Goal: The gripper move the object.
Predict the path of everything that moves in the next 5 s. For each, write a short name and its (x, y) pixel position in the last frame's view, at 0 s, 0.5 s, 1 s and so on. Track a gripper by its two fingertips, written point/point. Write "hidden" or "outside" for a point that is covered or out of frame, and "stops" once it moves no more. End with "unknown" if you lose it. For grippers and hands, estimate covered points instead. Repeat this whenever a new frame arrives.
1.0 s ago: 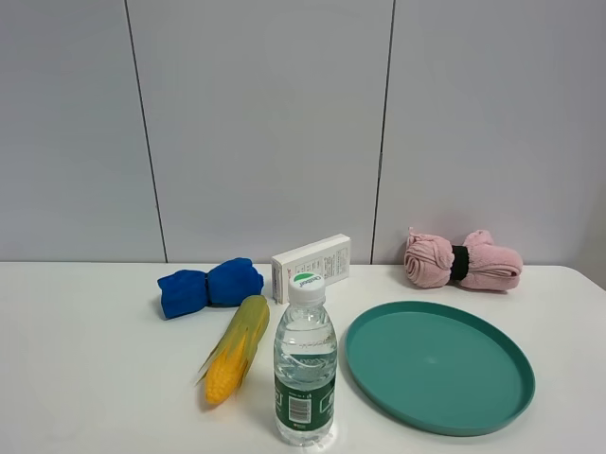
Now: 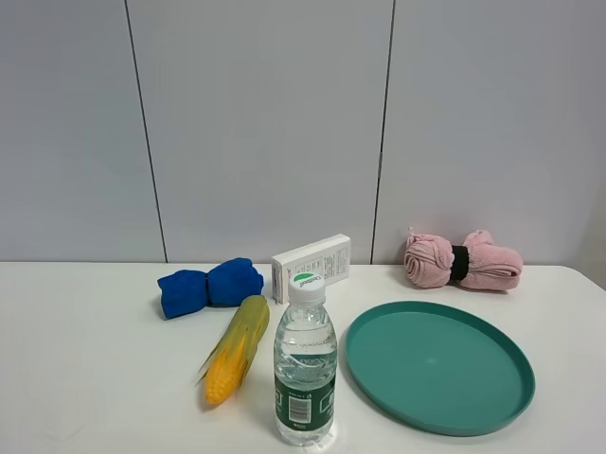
rolled blue towel: (210, 288) (210, 288) (210, 288) (210, 288) (210, 288) (210, 288) (210, 288) (210, 288) (210, 288) (249, 238) (287, 189)
black gripper: outside outside outside (6, 37)/(3, 33) (136, 198)/(132, 193) (173, 234)/(166, 225) (210, 269)/(201, 257) (220, 294)/(205, 277) (222, 309)/(205, 287) (259, 258)/(243, 239) (296, 207)/(280, 191)

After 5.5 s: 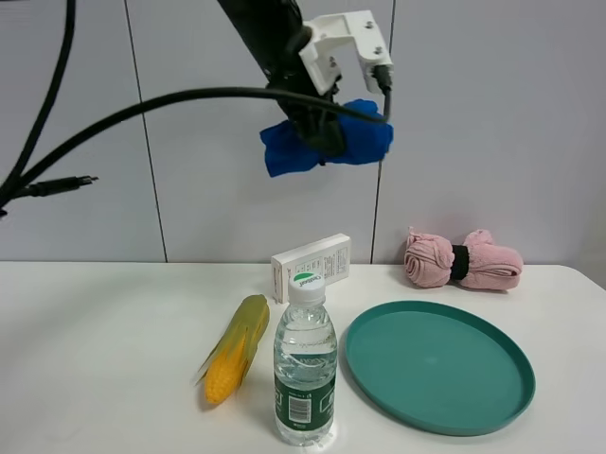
rolled blue towel: (327, 138) (405, 233) (417, 289) (427, 325) (432, 343) stops
black gripper: (334, 154)/(319, 142) (405, 255)/(397, 236) (414, 311)/(409, 290) (424, 325)/(418, 304) (389, 222)/(379, 208) (200, 75)/(193, 68) outside outside outside outside outside

